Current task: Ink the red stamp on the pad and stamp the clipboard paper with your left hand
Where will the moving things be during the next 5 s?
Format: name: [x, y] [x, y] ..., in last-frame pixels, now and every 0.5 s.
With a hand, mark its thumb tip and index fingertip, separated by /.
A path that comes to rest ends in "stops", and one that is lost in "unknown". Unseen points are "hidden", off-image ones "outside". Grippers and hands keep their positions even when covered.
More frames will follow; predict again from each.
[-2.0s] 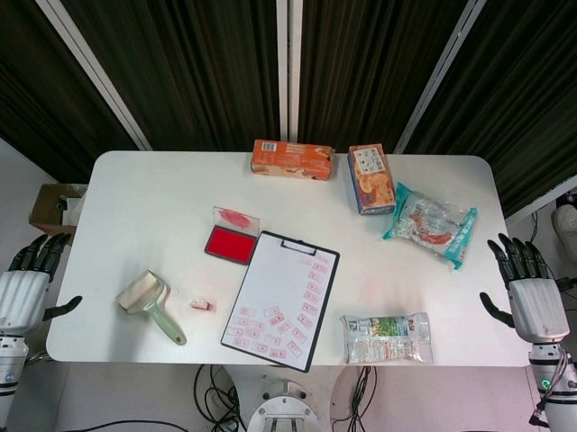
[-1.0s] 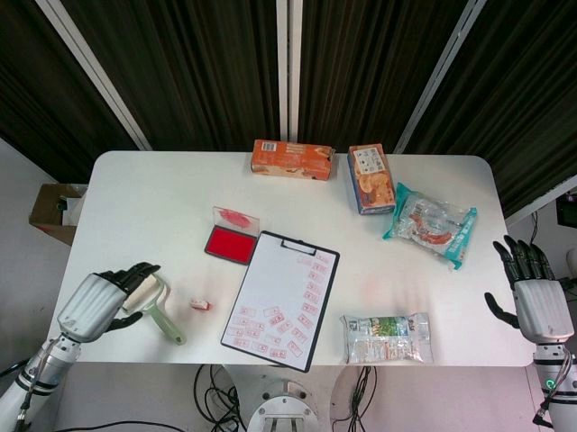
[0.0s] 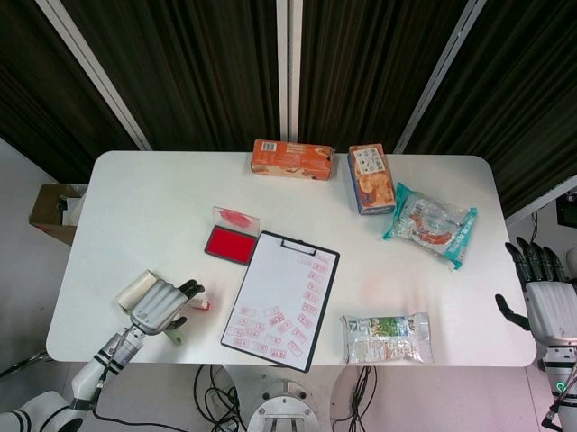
small red and white stamp: [200, 305] [200, 305] [200, 305] [199, 303] [206, 301] [226, 268] [237, 244] [234, 238] [234, 239] [234, 237] [229, 263]
left robot hand: [186, 319]/[203, 289] [192, 313]/[204, 293] [195, 310]/[202, 296] [196, 308]/[201, 297] [202, 305]/[206, 294] [223, 273]/[227, 261] [235, 249]/[239, 237] [233, 243]/[235, 231] [233, 243]/[236, 232] [234, 242]/[236, 231] [226, 267]/[230, 256]
right robot hand: [498, 295]/[506, 243] [498, 296]/[506, 244] [499, 297]/[507, 246] [499, 298]/[506, 247] [498, 298]/[505, 247] [502, 298]/[511, 247] [508, 298]/[518, 246] [510, 298]/[521, 246] [510, 299]/[520, 247] [509, 299]/[519, 247] [505, 299]/[513, 247]

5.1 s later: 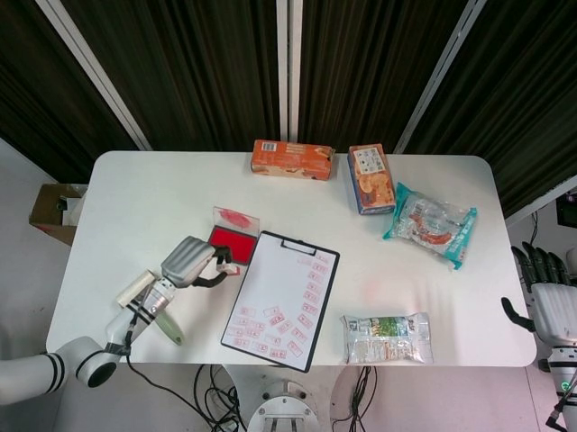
small red and white stamp: [228, 269] [239, 305] [250, 305] [252, 302] [252, 302] [252, 302] [252, 303] [252, 303] [249, 297] [227, 288] [205, 289]
left robot hand: [225, 274]/[228, 262] [236, 311]/[241, 299] [247, 310]/[253, 299] [251, 306]/[256, 296] [251, 306]/[256, 297] [251, 307]/[256, 297] [250, 307]/[256, 298] [250, 308]/[255, 299] [247, 301]/[253, 293] [225, 292]/[229, 283] [203, 293]/[206, 284]
right robot hand: [504, 299]/[512, 247] [500, 302]/[506, 251] [502, 303]/[510, 253] [503, 303]/[512, 252] [503, 303]/[511, 252] [502, 303]/[509, 252] [502, 304]/[508, 253] [502, 305]/[508, 254] [501, 304]/[508, 254] [499, 304]/[505, 254] [496, 304]/[500, 254]

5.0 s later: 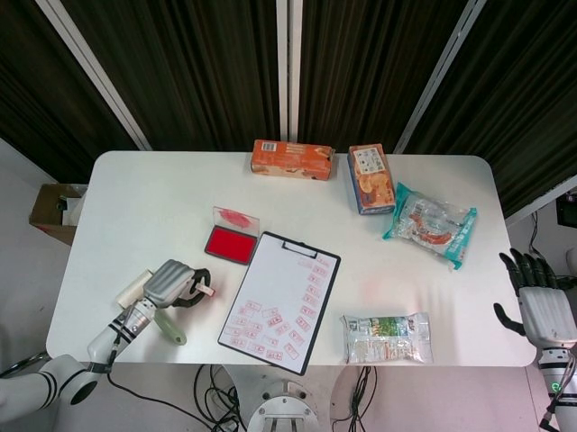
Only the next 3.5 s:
small red and white stamp: [205, 289] [202, 293] [202, 293] [202, 293] [203, 294] [209, 297] stops
left robot hand: [203, 293]/[206, 284] [200, 296]/[204, 287] [200, 297]/[204, 288] [200, 297]/[203, 288] [199, 297]/[203, 287] [195, 292]/[202, 278] [168, 276]/[172, 249] [100, 302]/[86, 250]
right robot hand: [496, 304]/[500, 254] [494, 305]/[498, 255] [495, 306]/[499, 256] [495, 306]/[499, 257] [495, 307]/[499, 257] [495, 307]/[499, 257] [498, 306]/[502, 255] [511, 309]/[518, 258]

